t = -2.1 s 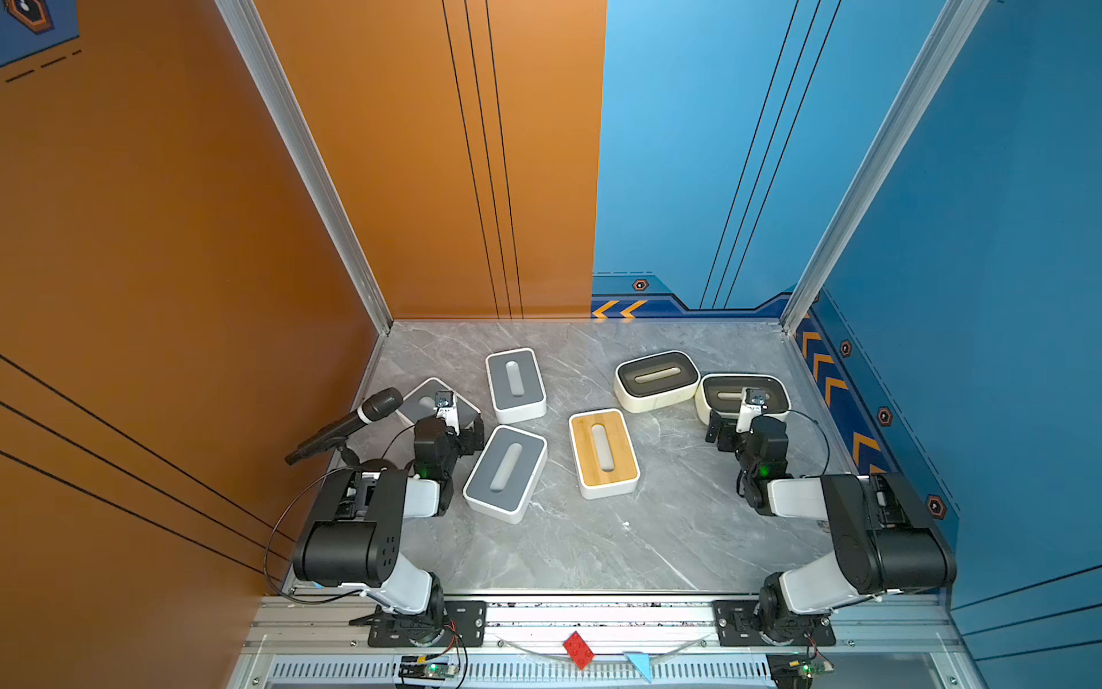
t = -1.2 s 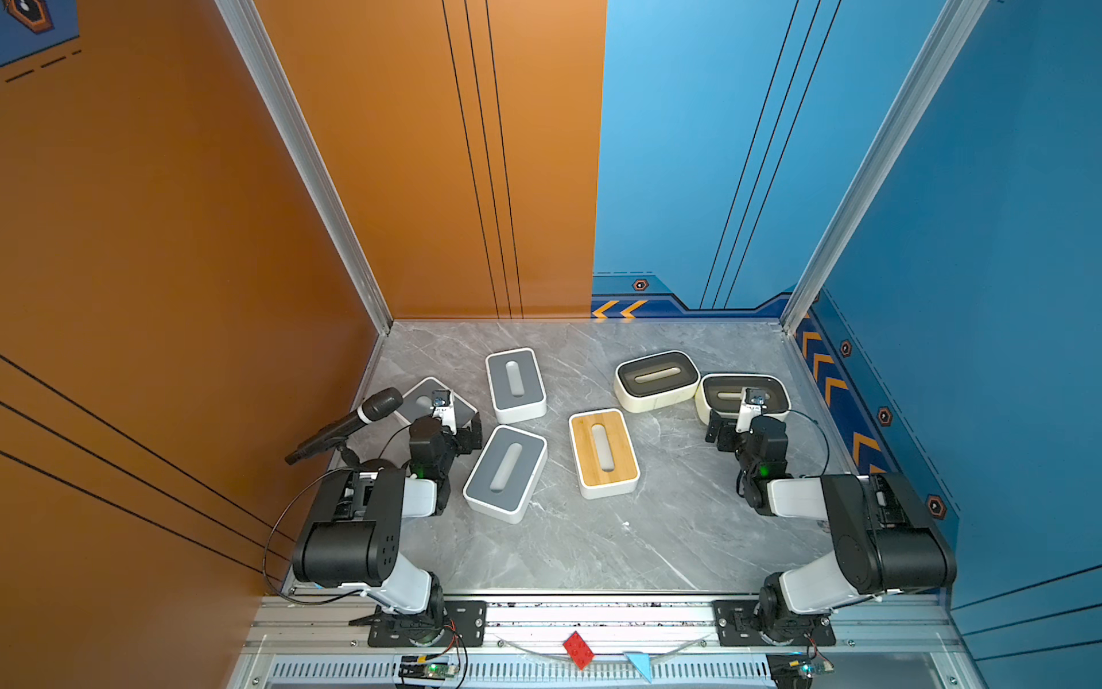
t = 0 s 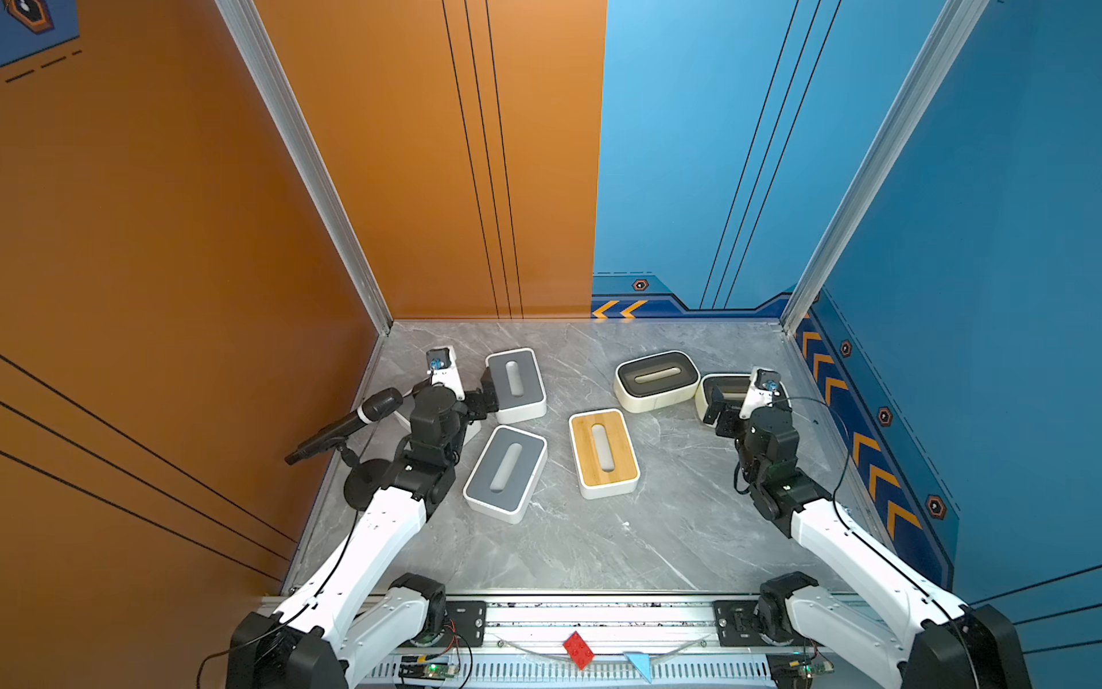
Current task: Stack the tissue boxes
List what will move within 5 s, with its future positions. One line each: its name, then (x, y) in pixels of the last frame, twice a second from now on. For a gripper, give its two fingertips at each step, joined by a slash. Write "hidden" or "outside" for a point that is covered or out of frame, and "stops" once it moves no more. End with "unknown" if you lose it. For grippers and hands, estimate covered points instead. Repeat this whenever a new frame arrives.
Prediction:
robot's left gripper: (441, 375)/(489, 370) (517, 364)/(553, 387) (526, 380)/(555, 409) (528, 384)/(556, 414) (530, 386)/(557, 415) (531, 387)/(558, 417) (526, 387)/(554, 416) (527, 388)/(554, 417) (533, 390)/(560, 421) stops
robot's right gripper: (715, 388)/(764, 395) (649, 405)/(693, 398) (621, 435)/(658, 421) (604, 441)/(641, 421) (607, 444)/(643, 427) (605, 445)/(639, 429) (603, 450)/(634, 436) (611, 444)/(638, 434) stops

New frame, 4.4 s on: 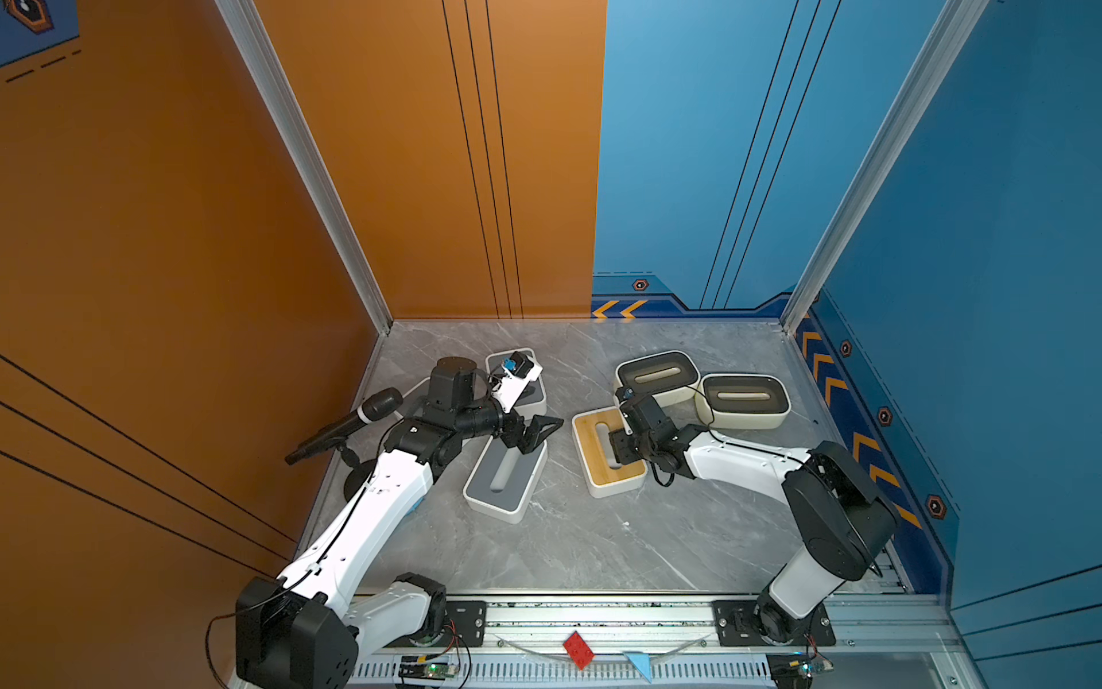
white tissue box with wooden lid: (608, 451) (620, 447) (632, 442) (644, 438) (648, 433) (648, 433) (642, 441) (641, 456) (642, 474) (632, 500) (625, 522)
robot's left gripper: (535, 392)/(562, 423) (535, 392)/(561, 424) (534, 393)/(561, 424) (534, 392)/(562, 425) (535, 393)/(563, 428) (535, 433)/(563, 477) (518, 482)/(545, 526) (519, 486)/(545, 532) (523, 490)/(547, 538) stops
robot's right gripper: (612, 440)/(636, 432) (614, 440)/(633, 433) (615, 441)/(634, 434) (649, 427)/(669, 422) (655, 424)/(676, 420) (656, 419)/(677, 414) (644, 427)/(663, 417) (642, 445)/(658, 429) (638, 461)/(649, 439) (624, 489)/(626, 462) (613, 511)/(611, 485)

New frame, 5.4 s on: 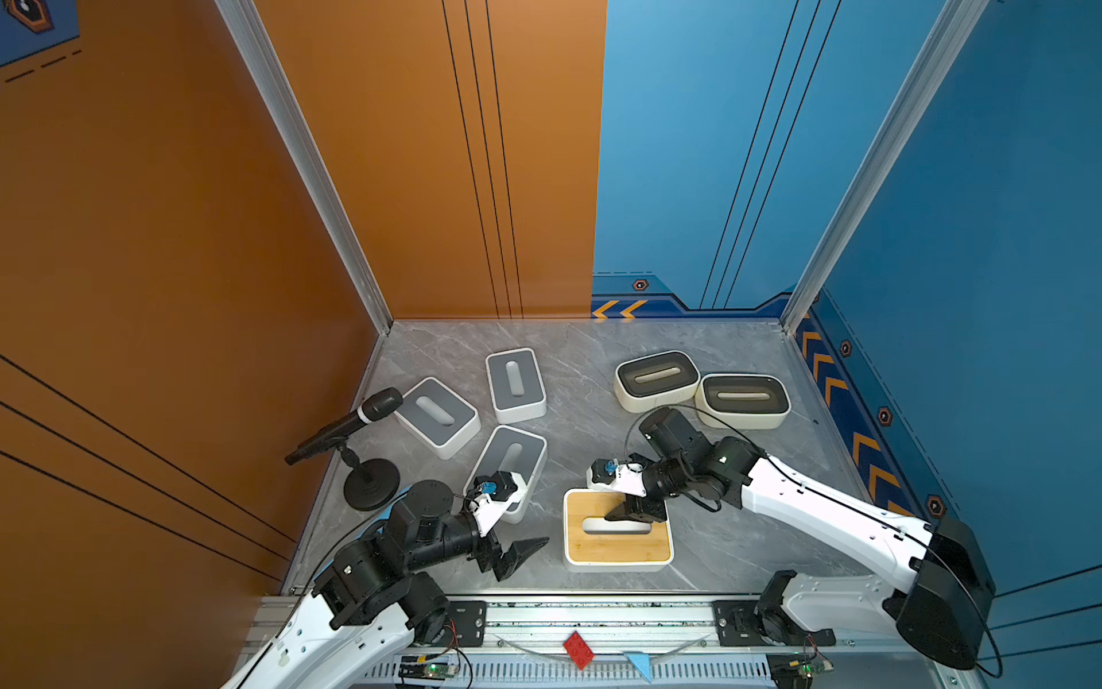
robot's right gripper: (607, 517)/(605, 491) (600, 521)/(598, 497) (600, 525)/(599, 501) (596, 525)/(595, 501) (595, 531)/(594, 507) stops

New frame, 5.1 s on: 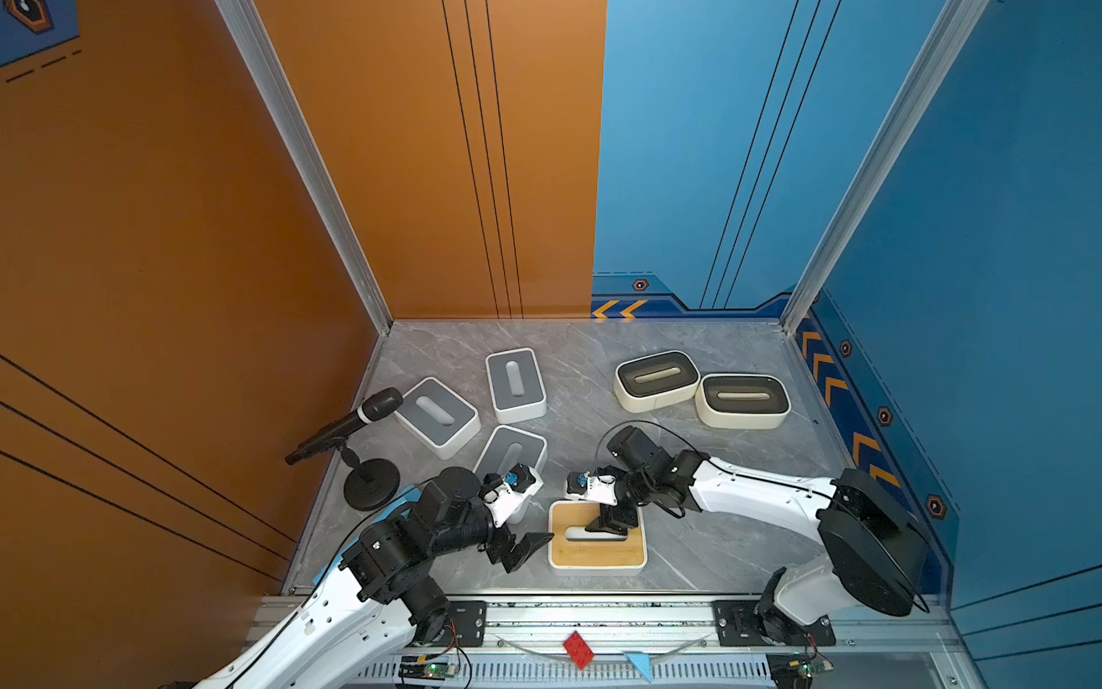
robot's left gripper: (526, 493)/(552, 537) (526, 493)/(552, 537) (526, 492)/(551, 537) (525, 486)/(552, 531) (505, 452)/(548, 474) (495, 471)/(530, 486) (505, 471)/(536, 483) (511, 471)/(538, 481) (514, 471)/(535, 479) stops
robot's right gripper: (588, 530)/(586, 495) (590, 526)/(589, 489) (599, 513)/(602, 463) (607, 483)/(624, 442) (620, 428)/(653, 408) (586, 467)/(616, 447) (583, 466)/(613, 447) (583, 465)/(612, 446) (584, 464)/(614, 445) (584, 463)/(614, 444) (591, 457)/(619, 441)

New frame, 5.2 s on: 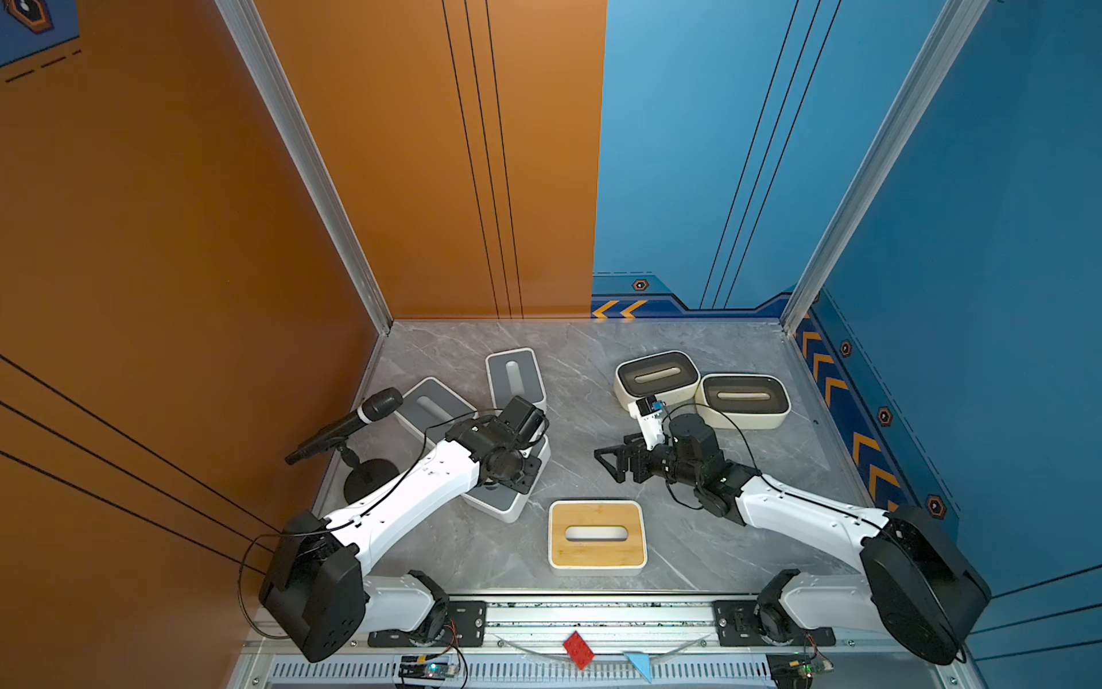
white tissue box with grey lid: (506, 472) (518, 477) (540, 483) (561, 488) (583, 496) (594, 508) (598, 516) (600, 521) stops
robot's left gripper: (511, 468)/(530, 477) (520, 471)/(538, 484) (545, 469)/(562, 485) (559, 495)/(574, 517) (576, 499)/(588, 523) (592, 517)/(601, 545) (592, 520)/(600, 547) (597, 526)/(603, 554) stops
robot's right gripper: (596, 453)/(624, 440) (600, 454)/(627, 440) (619, 449)/(647, 434) (631, 450)/(660, 442) (651, 445)/(679, 441) (679, 445)/(705, 453) (679, 451)/(702, 459) (681, 465)/(706, 475) (674, 477)/(696, 483) (671, 495)/(691, 498) (664, 517)/(678, 518)

